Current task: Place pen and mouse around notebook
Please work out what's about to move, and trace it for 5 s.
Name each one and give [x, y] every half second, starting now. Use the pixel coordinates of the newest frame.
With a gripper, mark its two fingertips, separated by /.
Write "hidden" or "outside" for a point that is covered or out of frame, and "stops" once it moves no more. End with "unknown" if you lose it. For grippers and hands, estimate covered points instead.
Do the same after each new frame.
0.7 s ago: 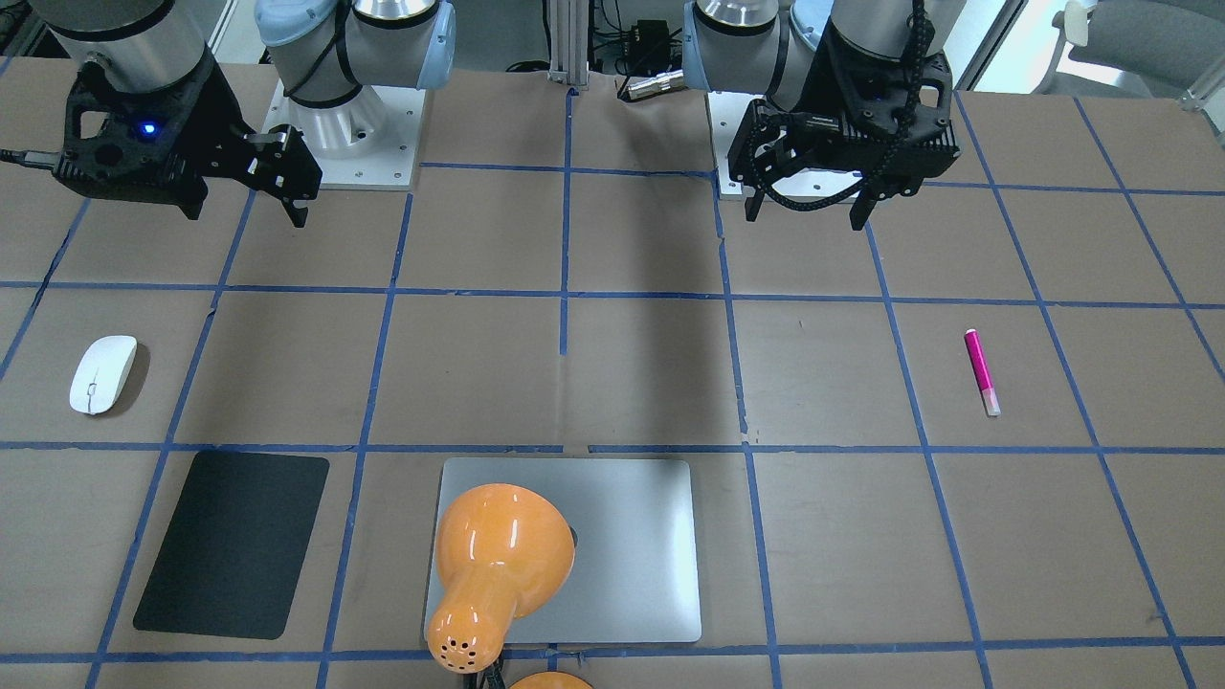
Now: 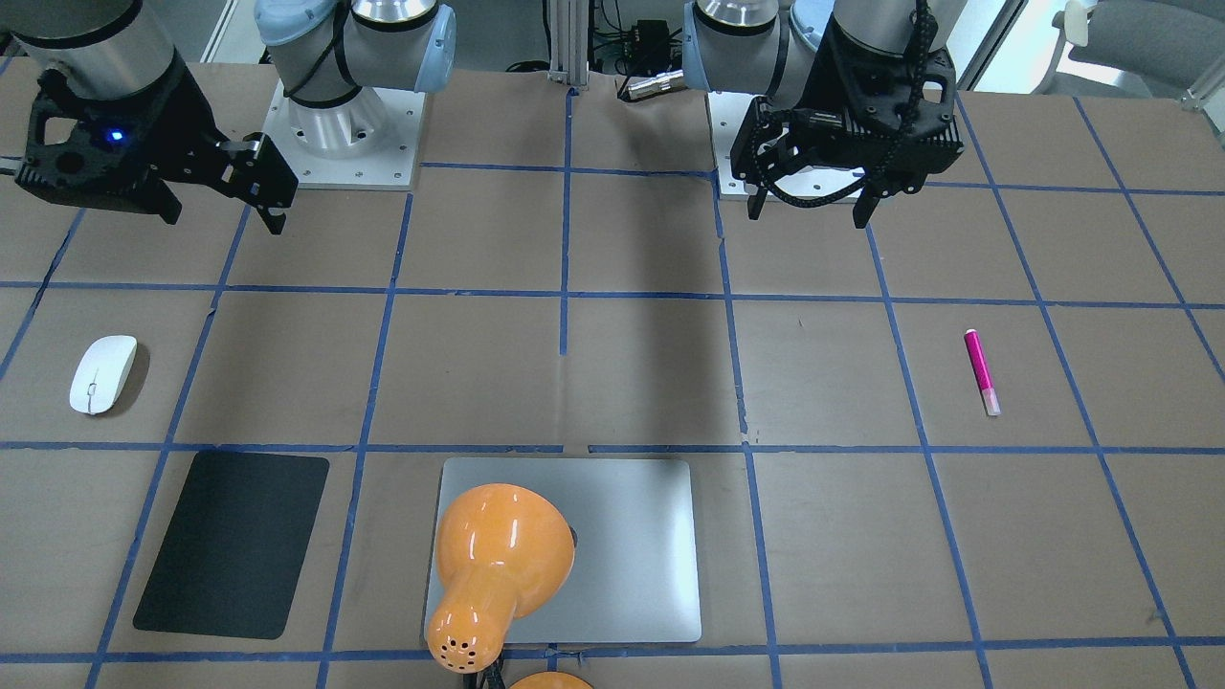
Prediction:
pink pen: [982, 373] [982, 373] [982, 373] [982, 373] [982, 373] [982, 373] [982, 373] [952, 364] [888, 352] [744, 338] [664, 340]
white computer mouse: [103, 373] [103, 373] [103, 373] [103, 373] [103, 373] [103, 373] [103, 373] [103, 373] [104, 374] [106, 375] [131, 412]
robot's left gripper: [853, 221]/[757, 213] [861, 222]/[767, 215] [951, 222]/[860, 221] [1012, 292]/[937, 287] [1037, 353]/[970, 342] [1017, 369]/[958, 360] [990, 371]/[963, 367] [972, 363]/[962, 363] [896, 351]/[887, 354] [753, 336]/[746, 344] [626, 331]/[622, 341]
robot's right gripper: [274, 229]/[179, 219] [159, 250]/[71, 235] [97, 326]/[16, 317] [96, 358]/[22, 351] [108, 384]/[39, 376] [129, 380]/[63, 374] [143, 381]/[79, 375] [139, 381]/[77, 376] [130, 378]/[89, 374] [127, 374]/[82, 371] [149, 408]/[101, 406]

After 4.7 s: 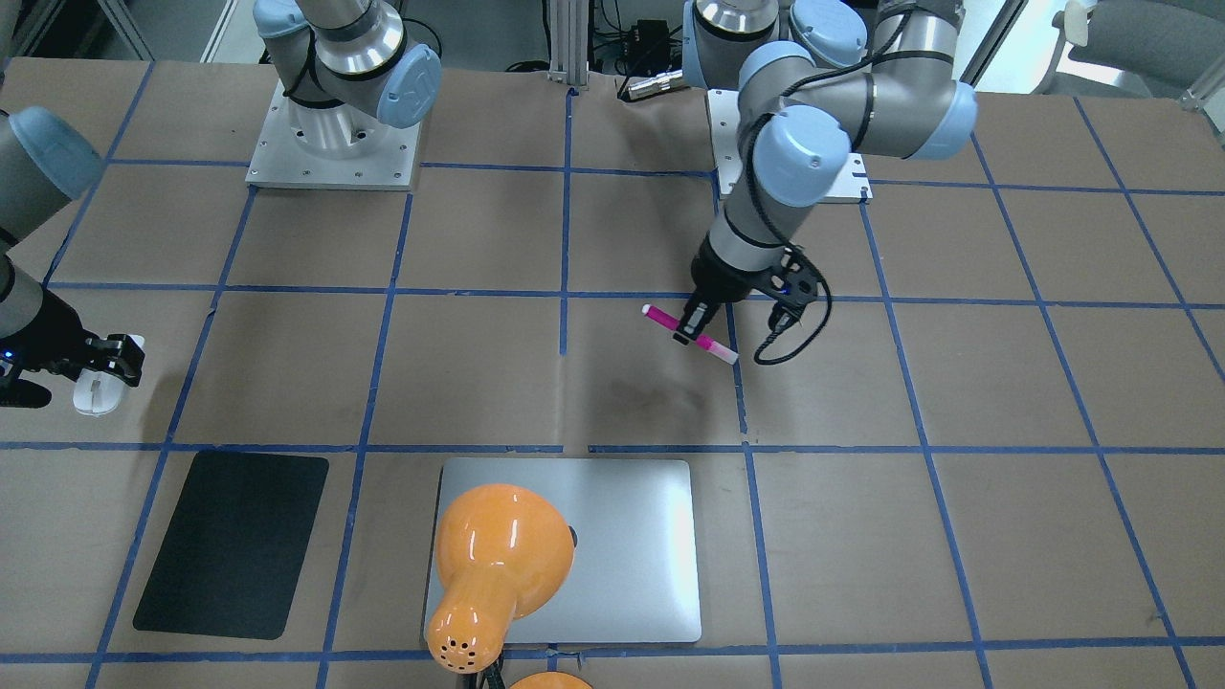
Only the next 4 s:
pink pen: [689, 333] [648, 345] [607, 357] [566, 369] stops
white computer mouse: [107, 375] [145, 434] [183, 492] [221, 551] [232, 555] stops
robot's left gripper: [695, 330]/[690, 339] [598, 336]/[596, 347] [572, 346]/[571, 357] [563, 355]/[559, 378] [593, 331]/[557, 381] [705, 287]/[629, 303] [812, 261]/[725, 260] [817, 242]/[730, 241] [836, 253]/[747, 254]
robot's right gripper: [136, 379]/[90, 377] [159, 435]/[109, 434] [195, 524]/[146, 520] [245, 557]/[199, 550] [264, 556]/[203, 550] [249, 518]/[169, 511] [255, 360]/[166, 349] [299, 241]/[209, 230] [308, 224]/[220, 213]

